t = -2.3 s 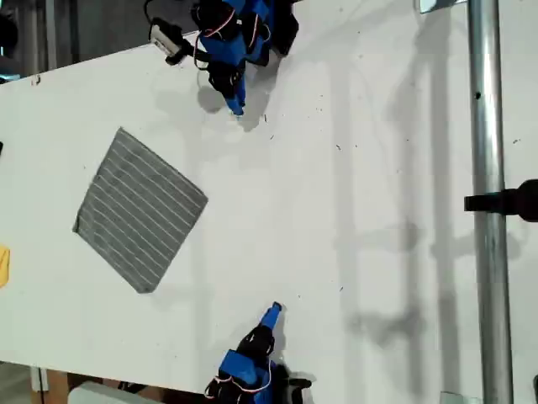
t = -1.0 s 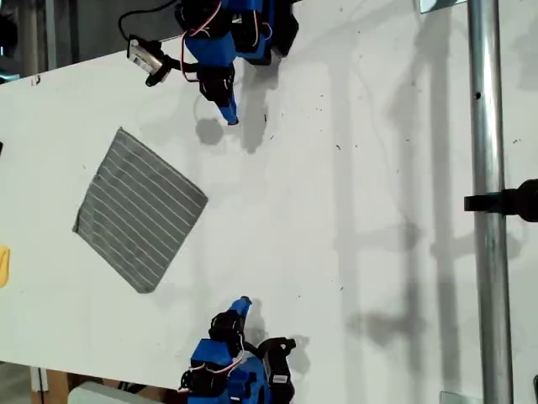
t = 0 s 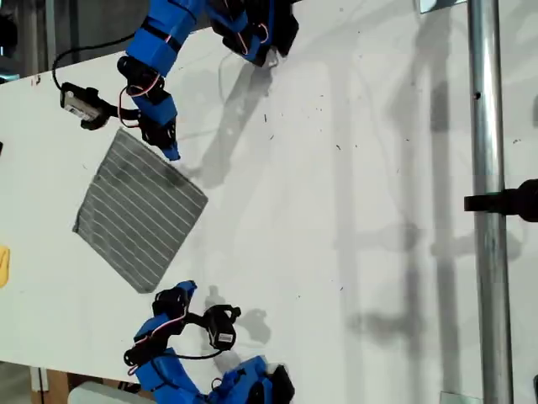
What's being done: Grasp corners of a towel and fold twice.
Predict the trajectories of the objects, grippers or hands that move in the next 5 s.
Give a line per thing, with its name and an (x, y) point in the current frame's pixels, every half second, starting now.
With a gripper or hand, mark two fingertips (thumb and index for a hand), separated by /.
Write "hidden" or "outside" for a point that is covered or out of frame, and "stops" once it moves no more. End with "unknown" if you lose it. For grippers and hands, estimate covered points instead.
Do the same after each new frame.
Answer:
gray striped towel: (137, 211) (137, 211) (137, 211) (137, 211) (137, 211) (142, 212) (152, 213) (165, 214) (185, 214) (203, 216) (212, 216)
hand on the left: outside (533, 52)/(532, 75) (500, 55)/(493, 81) (453, 77)/(447, 101) (455, 85)/(457, 105) (478, 85)/(476, 98) (501, 86)/(507, 101) outside outside outside outside
hand on the right: outside outside outside (489, 303)/(482, 296) (487, 304)/(476, 298) (494, 301)/(507, 286) (508, 300)/(514, 306) (522, 309)/(530, 319) (530, 306)/(536, 318) outside outside
robot's left gripper: (192, 281)/(192, 281) (165, 270)/(165, 270) (149, 268)/(149, 268) (151, 268)/(151, 268) (145, 265)/(145, 265) (158, 273)/(158, 273) (162, 274)/(162, 274) (178, 284)/(178, 284) (179, 285)/(179, 285) (187, 285)/(187, 285) (180, 287)/(180, 287)
robot's right gripper: (172, 158)/(172, 157) (145, 158)/(145, 158) (136, 151)/(136, 151) (130, 156)/(130, 156) (139, 162)/(139, 162) (152, 159)/(152, 158) (159, 162)/(159, 162) (178, 161)/(178, 161) (218, 171)/(218, 171) (248, 182)/(248, 182) (243, 173)/(243, 173)

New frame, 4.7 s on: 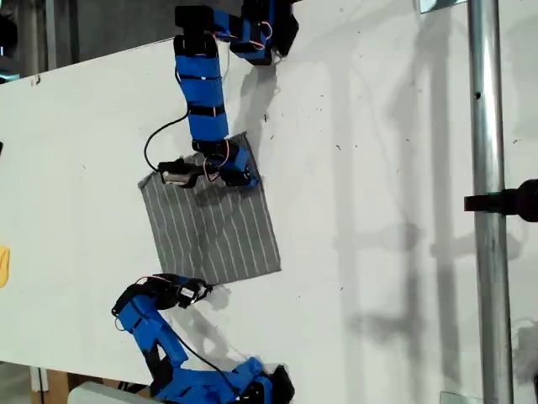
robot's left gripper: (189, 285)/(189, 285) (176, 289)/(176, 288) (197, 302)/(197, 301) (235, 311)/(235, 310) (246, 312)/(248, 298) (250, 309)/(254, 292) (253, 310)/(257, 292) (251, 309)/(254, 290) (250, 309)/(254, 290) (248, 298)/(252, 279) (244, 262)/(252, 242)
robot's right gripper: (252, 183)/(252, 183) (228, 164)/(228, 164) (201, 114)/(201, 114) (195, 103)/(194, 101) (197, 110)/(185, 97) (212, 120)/(198, 104) (226, 137)/(213, 122) (233, 142)/(220, 129) (232, 148)/(230, 146) (234, 151)/(233, 150) (234, 151)/(234, 151)

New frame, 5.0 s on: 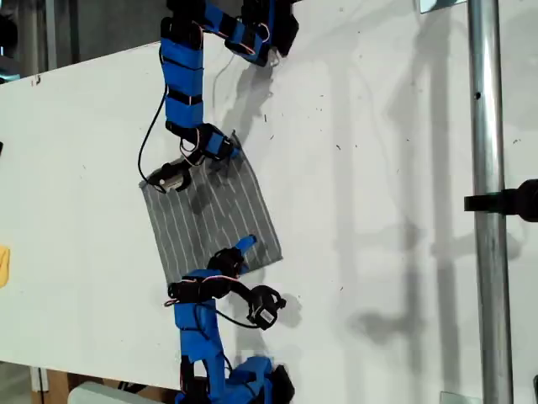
gray striped towel: (210, 217) (210, 218) (211, 219) (224, 218) (242, 216) (233, 217) (226, 220) (219, 223) stops
robot's left gripper: (244, 262)/(252, 242) (257, 256)/(264, 240) (257, 252)/(257, 252) (280, 260)/(281, 260) (299, 269)/(300, 269) (219, 271)/(219, 270) (211, 285)/(212, 284) (231, 282)/(232, 280) (235, 285)/(242, 268) (231, 313)/(234, 291) (261, 328)/(260, 322)
robot's right gripper: (234, 151)/(234, 151) (235, 152)/(235, 151) (236, 152)/(236, 152) (258, 150)/(258, 150) (275, 149)/(275, 149) (182, 164)/(182, 163) (177, 170)/(177, 170) (203, 164)/(203, 164) (206, 159)/(205, 157) (185, 135)/(181, 115) (194, 97)/(198, 86)

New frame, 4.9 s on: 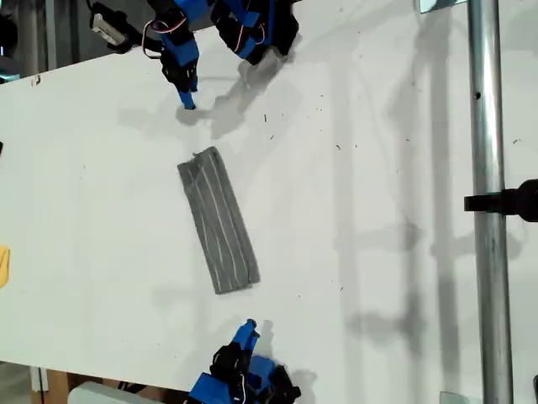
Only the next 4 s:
gray striped towel: (219, 221) (219, 221) (219, 221) (220, 218) (223, 208) (226, 197) (243, 166) (249, 182) (250, 190)
robot's left gripper: (254, 330)/(253, 322) (286, 319)/(286, 318) (289, 317)/(289, 317) (289, 320)/(289, 319) (289, 321)/(289, 320) (289, 321)/(289, 320) (289, 321)/(289, 320) stops
robot's right gripper: (192, 95)/(196, 84) (197, 97)/(204, 77) (179, 120)/(175, 94) (194, 145)/(186, 115) (204, 161)/(197, 131) (215, 167)/(215, 165) (233, 114)/(233, 113) (252, 173)/(252, 172) (193, 190)/(199, 163)

